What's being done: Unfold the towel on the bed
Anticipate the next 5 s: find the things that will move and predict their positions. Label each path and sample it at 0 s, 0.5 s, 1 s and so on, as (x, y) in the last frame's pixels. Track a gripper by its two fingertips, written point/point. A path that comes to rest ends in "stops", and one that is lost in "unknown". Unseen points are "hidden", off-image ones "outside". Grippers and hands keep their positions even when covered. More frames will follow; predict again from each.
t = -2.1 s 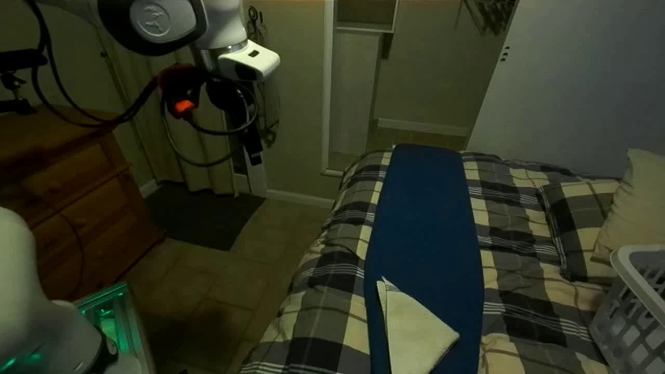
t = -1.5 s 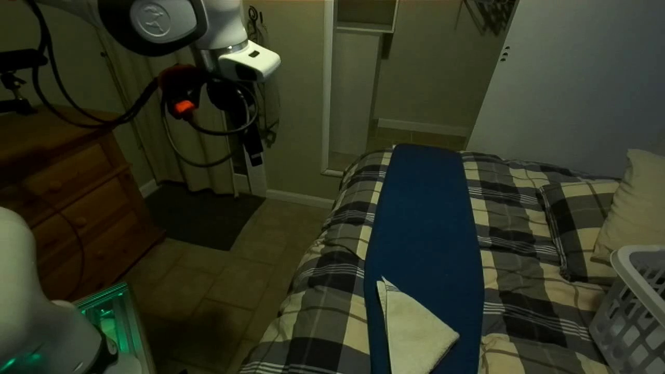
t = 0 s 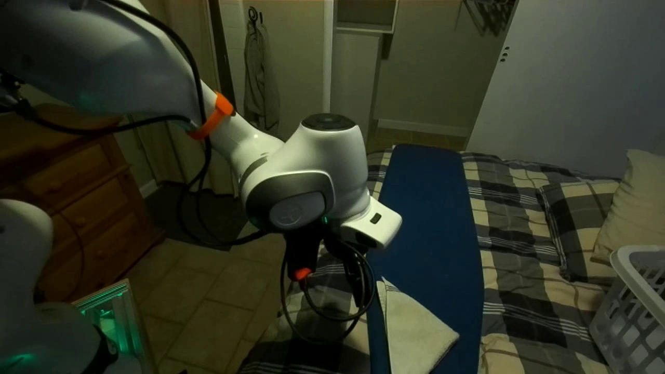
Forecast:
gripper: (362, 303)/(351, 268) (363, 305)/(352, 270) (372, 346)/(354, 307) (399, 363)/(372, 326) outside/(393, 339) outside/(399, 344) (405, 335)/(383, 305) (397, 304)/(375, 279) (400, 301)/(384, 283) (401, 297)/(398, 292) (405, 300)/(403, 298)

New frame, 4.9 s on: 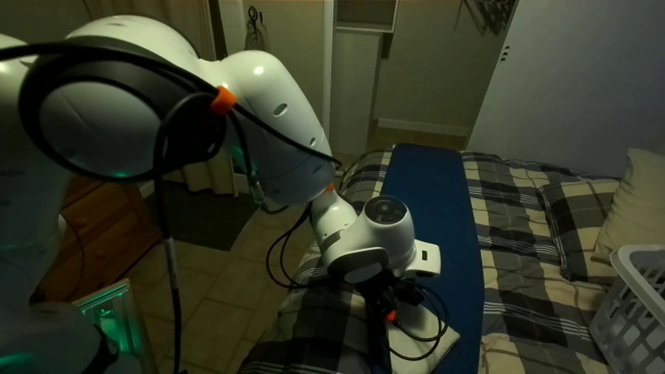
white towel with dark stripes: (414, 332) (414, 332) (414, 332) (414, 332) (414, 332) (414, 332) (415, 333) (421, 337) (430, 342) (427, 322) (439, 272)
gripper: (404, 299)/(403, 298) (419, 297)/(417, 295) (420, 302)/(409, 290) (408, 298)/(385, 276) (401, 296)/(378, 276) (396, 294)/(384, 285) (393, 296)/(392, 294) (409, 299)/(408, 298) (431, 296)/(430, 295) (433, 270)/(432, 268) (459, 236)/(458, 234)

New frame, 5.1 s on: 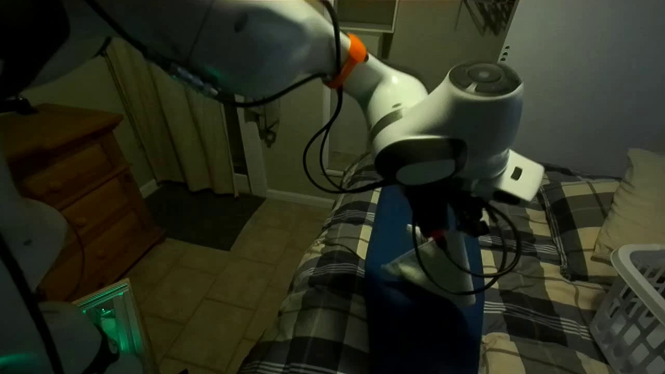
white towel with dark stripes: (441, 265) (455, 265) (464, 256) (473, 257) (478, 321) (478, 355) (474, 358) (469, 360) (467, 360) stops
gripper: (462, 230)/(461, 229) (489, 206)/(488, 204) (497, 189)/(496, 187) (514, 185)/(513, 183) (537, 291)/(536, 288) (471, 341)/(471, 337) outside/(485, 351) outside/(445, 337) outside/(416, 346) outside/(409, 368) outside

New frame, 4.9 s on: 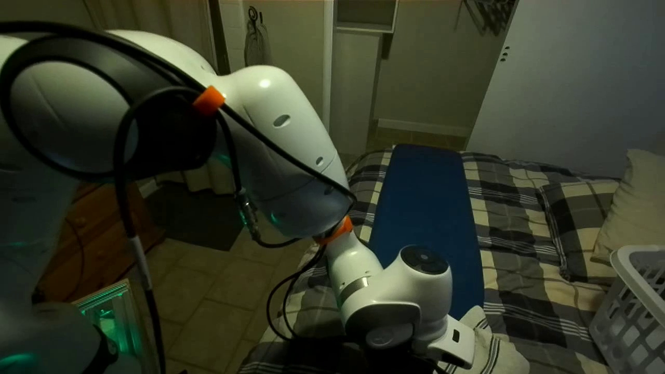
white towel with dark stripes: (462, 358) (462, 358) (462, 358) (460, 355) (460, 355) (460, 355) (460, 355) (460, 355) (460, 355) (458, 353) (442, 340)
gripper: outside outside outside (414, 321)/(413, 319) (423, 291)/(421, 288) (421, 333)/(410, 313) (426, 356)/(401, 323) (420, 358)/(406, 341) (416, 351)/(415, 348) (412, 339)/(411, 337) (401, 310)/(400, 308)

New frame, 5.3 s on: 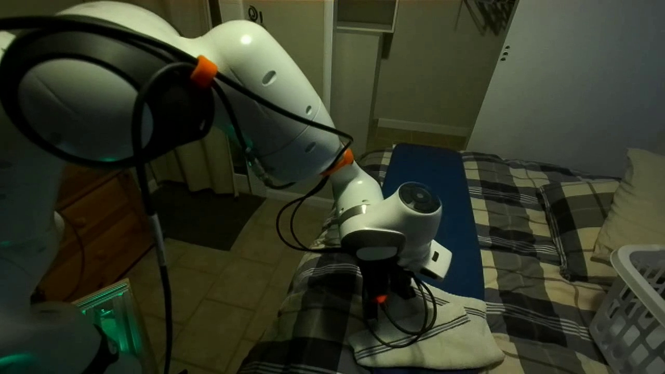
white towel with dark stripes: (430, 330) (419, 319) (419, 319) (419, 319) (419, 319) (419, 320) (421, 322) (422, 327) (424, 336) stops
gripper: (395, 291)/(394, 290) (392, 281)/(388, 272) (427, 288)/(411, 263) (440, 307)/(416, 280) (437, 312)/(413, 289) (433, 315)/(421, 304) (441, 319)/(439, 318) (468, 357)/(466, 355) outside outside outside/(416, 373)

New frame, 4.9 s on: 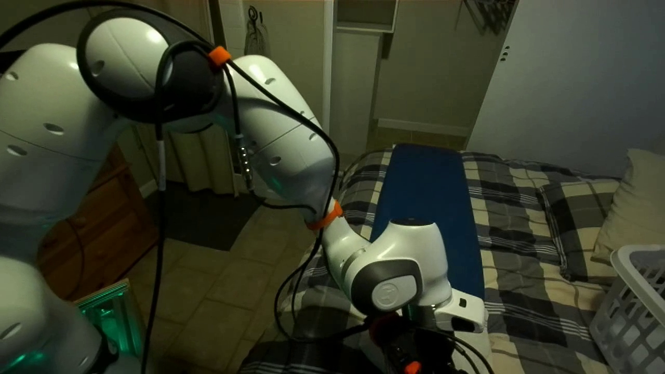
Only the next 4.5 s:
gripper: outside outside/(392, 345) (393, 372)/(375, 336) (383, 365)/(373, 345) (374, 359)/(373, 357) (371, 370)/(370, 368) (358, 373)/(357, 371) outside outside outside/(354, 373)

